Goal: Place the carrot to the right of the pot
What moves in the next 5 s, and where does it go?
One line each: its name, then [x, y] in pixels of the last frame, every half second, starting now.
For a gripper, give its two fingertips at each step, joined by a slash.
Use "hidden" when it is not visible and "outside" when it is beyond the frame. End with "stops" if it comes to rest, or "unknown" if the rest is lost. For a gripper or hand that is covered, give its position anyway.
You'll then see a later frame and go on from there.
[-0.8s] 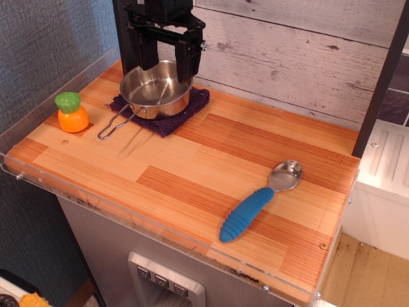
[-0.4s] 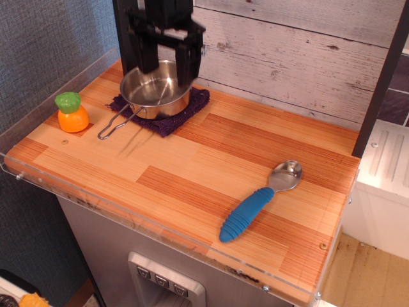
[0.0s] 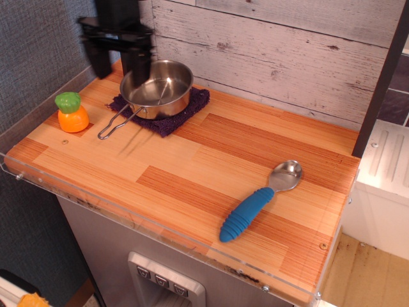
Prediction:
orange toy carrot with green top: [72, 113] [72, 113] [72, 113] [71, 112] [86, 110] [133, 107] [179, 104] [217, 104] [222, 116] [224, 121] [224, 121]
black robot gripper: [104, 75]/[139, 84] [78, 85]/[115, 96] [54, 94]/[91, 104] [38, 102]/[72, 110] [63, 107]/[88, 113] [110, 103]/[135, 110] [156, 99]/[182, 107] [195, 99]/[221, 107] [200, 109]/[230, 120] [184, 100]/[219, 114] [154, 80]/[195, 95]

